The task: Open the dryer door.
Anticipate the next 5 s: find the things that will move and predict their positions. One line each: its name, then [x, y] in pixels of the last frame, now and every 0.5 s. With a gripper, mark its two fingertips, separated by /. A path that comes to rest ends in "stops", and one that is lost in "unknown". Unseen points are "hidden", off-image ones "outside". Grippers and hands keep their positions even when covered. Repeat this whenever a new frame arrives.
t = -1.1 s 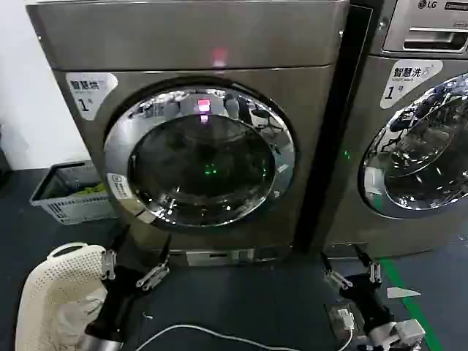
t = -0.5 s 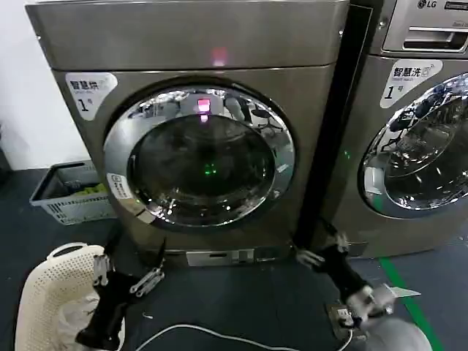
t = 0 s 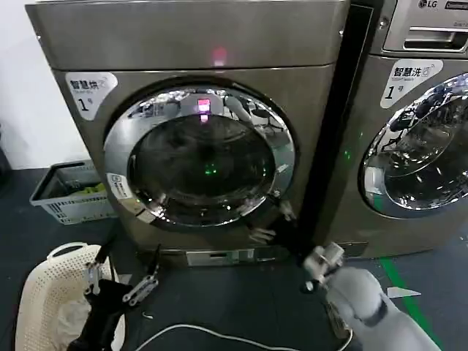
round chrome-rimmed dryer door: [200, 157] [200, 157] [200, 157] [200, 157] [200, 157] [199, 157] [199, 158] [196, 166] [197, 186] [209, 212] [232, 230]
left gripper: [115, 235]/[159, 244] [107, 236]/[153, 245] [99, 236]/[146, 245] [91, 237]/[139, 246] [82, 238]/[132, 246] [73, 239]/[123, 246] [58, 239]/[110, 246] [30, 239]/[84, 243] [12, 234]/[66, 236] [36, 222]/[84, 228] [128, 221]/[169, 243]
right gripper: [241, 216]/[268, 195] [208, 212]/[234, 189] [175, 207]/[200, 182] [146, 203]/[170, 178] [134, 202]/[157, 179] [122, 203]/[145, 181] [112, 212]/[134, 184] [113, 232]/[129, 199] [144, 271]/[147, 230] [208, 303]/[199, 257] [325, 266]/[329, 232]

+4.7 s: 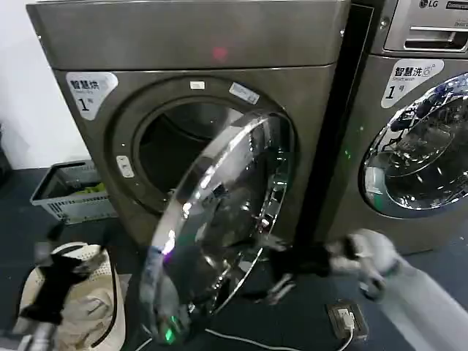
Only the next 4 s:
round chrome-rimmed dryer door: [219, 222] [241, 235] [299, 243] [353, 234] [386, 214] [386, 191] stops
left gripper: [64, 220]/[108, 231] [170, 222]/[209, 251] [235, 222]/[271, 252] [290, 216]/[323, 248] [336, 209]/[365, 242] [341, 209]/[366, 245] [301, 229]/[322, 271] [238, 238]/[256, 277] [174, 275]/[161, 294]
right gripper: [241, 295]/[230, 246] [380, 246]/[395, 222] outside outside outside outside outside outside outside

